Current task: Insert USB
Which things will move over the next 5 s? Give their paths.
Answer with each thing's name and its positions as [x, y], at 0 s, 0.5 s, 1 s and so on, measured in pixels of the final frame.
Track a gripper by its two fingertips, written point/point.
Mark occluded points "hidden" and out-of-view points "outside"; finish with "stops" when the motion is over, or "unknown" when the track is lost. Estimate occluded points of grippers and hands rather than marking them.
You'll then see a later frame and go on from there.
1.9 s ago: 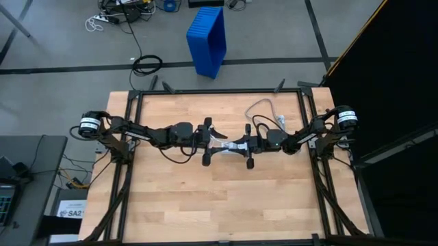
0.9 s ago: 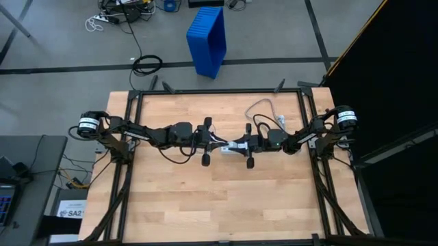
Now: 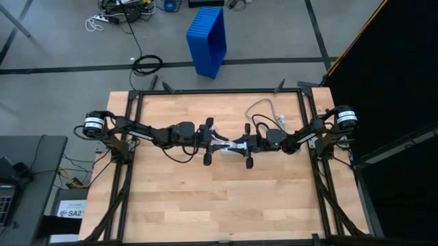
robot's right gripper: [227, 148]/[227, 145] [227, 147]/[227, 144] [227, 147]/[227, 144] [227, 147]/[227, 144] [227, 147]/[227, 144] [227, 148]/[226, 144] [227, 150]/[226, 144] [232, 149]/[232, 139] [239, 143]/[239, 135] stops

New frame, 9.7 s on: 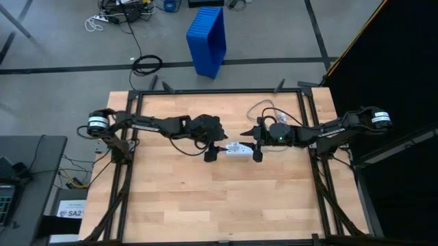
robot's left gripper: [228, 139]/[228, 149] [217, 150]/[214, 160] [204, 139]/[204, 148] [203, 139]/[203, 144] [203, 138]/[203, 142] [203, 138]/[203, 142] [219, 155]/[217, 161] [229, 142]/[229, 151] [233, 139]/[233, 150] [238, 140]/[238, 150] [239, 140]/[239, 149]
robot's right gripper: [239, 142]/[240, 136] [240, 142]/[241, 135] [243, 141]/[243, 135] [256, 133]/[257, 128] [256, 131]/[257, 126] [256, 131]/[257, 126] [256, 131]/[258, 125] [255, 143]/[255, 137] [245, 149]/[245, 142] [242, 151]/[242, 146] [243, 152]/[243, 146]

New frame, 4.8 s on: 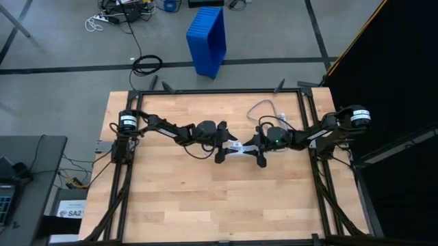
robot's left gripper: [239, 140]/[239, 150] [238, 143]/[238, 146] [240, 141]/[240, 144] [239, 141]/[239, 144] [239, 140]/[240, 143] [242, 137]/[242, 140] [234, 133]/[234, 136] [234, 138]/[234, 141] [234, 140]/[234, 143] [235, 136]/[234, 145] [235, 136]/[235, 140]
robot's right gripper: [243, 152]/[243, 146] [243, 152]/[243, 146] [243, 151]/[243, 146] [244, 151]/[244, 147] [244, 150]/[244, 146] [244, 150]/[244, 146] [241, 147]/[241, 142] [233, 145]/[233, 139] stops

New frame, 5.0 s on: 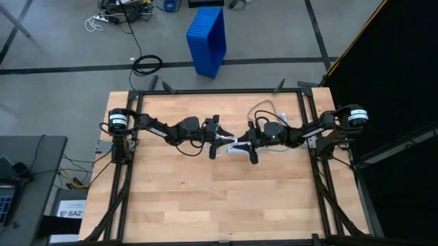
white USB charger: [234, 141] [234, 141] [235, 143] [240, 154] [245, 165] [248, 170] [251, 173] stops
white USB cable: [216, 142] [217, 141] [216, 138] [213, 141] [210, 144] [208, 146] stops
white power strip: [242, 148] [242, 148] [242, 148] [242, 152] [242, 156] stops
robot's left gripper: [235, 136]/[235, 140] [235, 138]/[235, 138] [235, 133]/[235, 133] [228, 135]/[228, 135] [204, 155]/[204, 155] [193, 163]/[193, 165] [172, 149]/[173, 155] [175, 144]/[176, 151] [180, 130]/[180, 131] [172, 135]/[172, 135] [175, 145]/[175, 145]
robot's right gripper: [233, 146]/[233, 143] [233, 146]/[233, 143] [236, 147]/[236, 145] [236, 152]/[236, 149] [247, 170]/[246, 168] [247, 173]/[246, 171] [255, 176]/[254, 172] [253, 174]/[251, 166] [258, 139]/[258, 138] [272, 131]/[272, 131] [269, 132]/[269, 132]

